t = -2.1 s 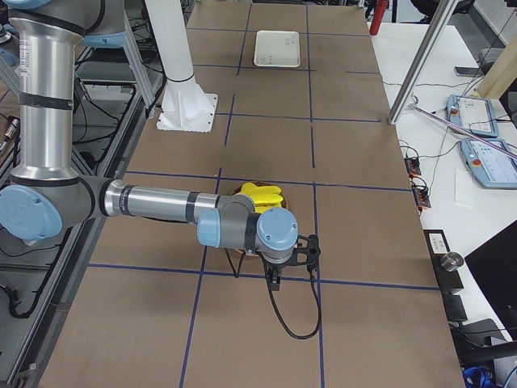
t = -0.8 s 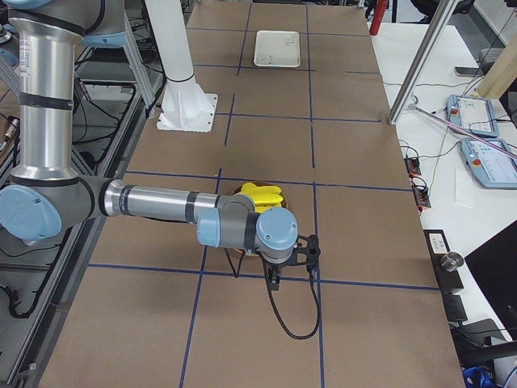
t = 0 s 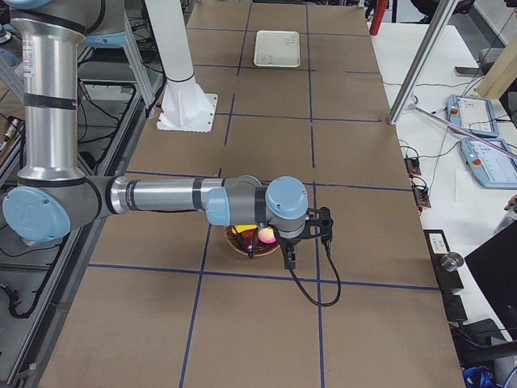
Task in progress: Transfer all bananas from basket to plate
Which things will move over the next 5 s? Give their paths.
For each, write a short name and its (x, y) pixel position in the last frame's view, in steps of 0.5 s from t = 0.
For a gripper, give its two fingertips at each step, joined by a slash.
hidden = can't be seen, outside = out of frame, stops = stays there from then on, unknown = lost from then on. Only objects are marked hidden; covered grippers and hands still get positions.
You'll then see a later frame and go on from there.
clear bottle with black cap: (509, 220) (498, 219) (490, 218) stops
robot's right gripper: (288, 230)/(290, 260) (282, 198)/(282, 225) (264, 200)/(264, 225) (254, 205)/(254, 227) (251, 213)/(251, 231) (249, 215)/(249, 233) (247, 219)/(247, 236) (246, 220)/(247, 236) (246, 219)/(246, 235) (246, 222)/(246, 232) (243, 222)/(243, 231)

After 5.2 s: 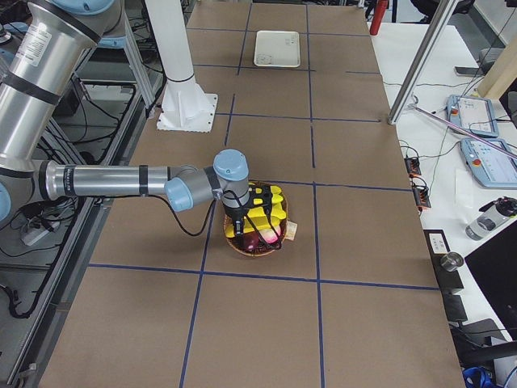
yellow banana: (253, 226) (275, 188) (298, 150) (321, 113) (307, 96) (290, 80) (283, 74) (281, 71) (278, 69) stops
robot's left gripper: outside outside (302, 3)/(302, 7) (307, 37)/(309, 41) (306, 52)/(310, 51) (297, 60)/(302, 57) (288, 65)/(292, 61) (284, 68)/(288, 64) (282, 71)/(285, 67) (282, 72)/(285, 69) (283, 73)/(284, 71)
robot's right gripper: (241, 223)/(241, 233) (260, 216)/(262, 227) (306, 166)/(308, 177) (312, 111)/(312, 120) (290, 88)/(289, 97) (275, 74)/(274, 83) (271, 70)/(271, 79) (268, 66)/(268, 75) (267, 65)/(267, 74) (267, 65)/(267, 74) (267, 59)/(267, 78)

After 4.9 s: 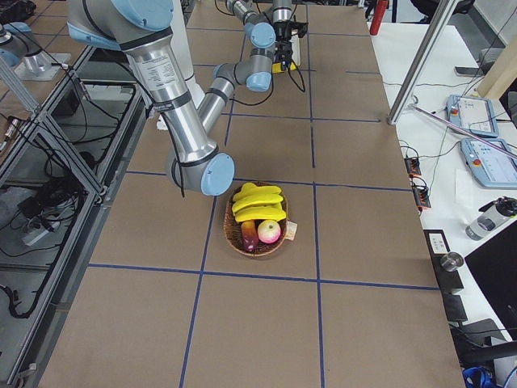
yellow banana: (277, 68) (285, 65) (292, 56) (295, 41) (288, 33) (285, 30) (284, 31) (282, 33) (282, 36) stops
robot's left gripper: (283, 73)/(284, 71) (287, 72)/(288, 70) (301, 59)/(303, 59) (299, 42)/(301, 43) (291, 31)/(291, 34) (288, 32)/(288, 35) (287, 32)/(288, 35) (286, 35)/(287, 38) (285, 33)/(287, 39) (287, 28)/(289, 34) (291, 26)/(294, 32)
robot's right gripper: (267, 61)/(267, 77) (267, 55)/(267, 76) (277, 57)/(277, 79) (294, 72)/(292, 94) (298, 98)/(296, 119) (298, 108)/(297, 129) (297, 109)/(296, 130) (297, 110)/(296, 131) (298, 112)/(297, 133) (288, 148)/(290, 168) (273, 172)/(275, 193)

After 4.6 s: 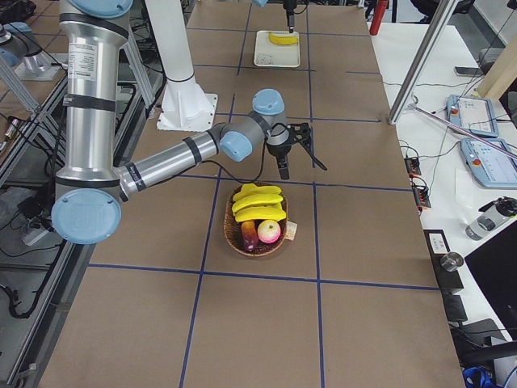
robot's right gripper: (284, 157)/(286, 178) (270, 175)/(273, 196) (262, 185)/(264, 206) (254, 199)/(255, 217) (250, 204)/(250, 220) (251, 206)/(252, 221) (254, 206)/(254, 222) (253, 206)/(253, 221) (252, 206)/(252, 221) (251, 207)/(252, 220) (251, 207)/(252, 216)

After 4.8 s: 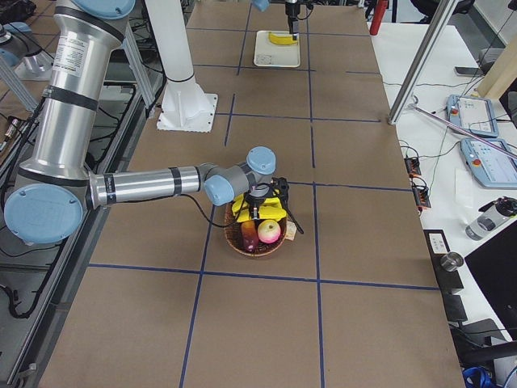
yellow banana: (261, 213) (264, 207) (267, 200) (270, 194) (277, 157) (283, 117) (284, 89) (276, 76) (271, 69) stops
robot's left gripper: (291, 34)/(294, 40) (291, 34)/(294, 40) (291, 34)/(294, 40) (290, 35)/(293, 41) (290, 38)/(293, 43) (288, 49)/(293, 52) (285, 55)/(289, 54) (282, 61)/(287, 56) (277, 67)/(282, 61) (273, 70)/(277, 65) (271, 72)/(275, 68)
robot's right gripper: (251, 209)/(252, 218) (252, 203)/(252, 212) (251, 208)/(251, 217) (258, 193)/(258, 204) (278, 152)/(279, 163) (285, 106)/(285, 116) (270, 82)/(271, 90) (263, 70)/(264, 79) (257, 65)/(258, 73) stops

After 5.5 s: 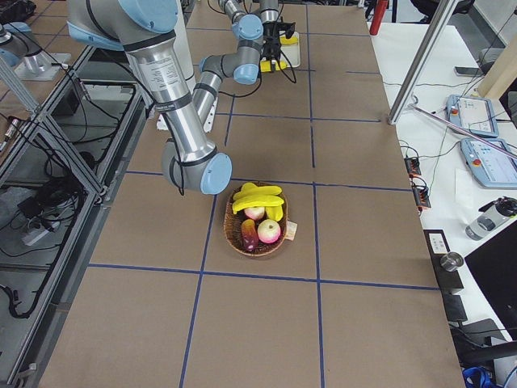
yellow banana: (270, 66) (271, 66) (274, 59) (277, 51) (280, 43) stops
robot's left gripper: (272, 73)/(274, 71) (276, 72)/(278, 71) (285, 59)/(287, 60) (282, 47)/(283, 50) (281, 45)/(282, 49) (283, 43)/(284, 47) (287, 33)/(289, 43) (289, 32)/(290, 41) (288, 40)/(292, 46) (285, 46)/(289, 53) (285, 47)/(289, 54)
robot's right gripper: (256, 57)/(257, 74) (257, 51)/(258, 72) (269, 63)/(269, 84) (280, 78)/(278, 99) (282, 85)/(280, 106) (282, 85)/(280, 106) (284, 86)/(281, 107) (278, 116)/(275, 136) (261, 157)/(262, 178) (254, 180)/(255, 201) (253, 191)/(254, 210)

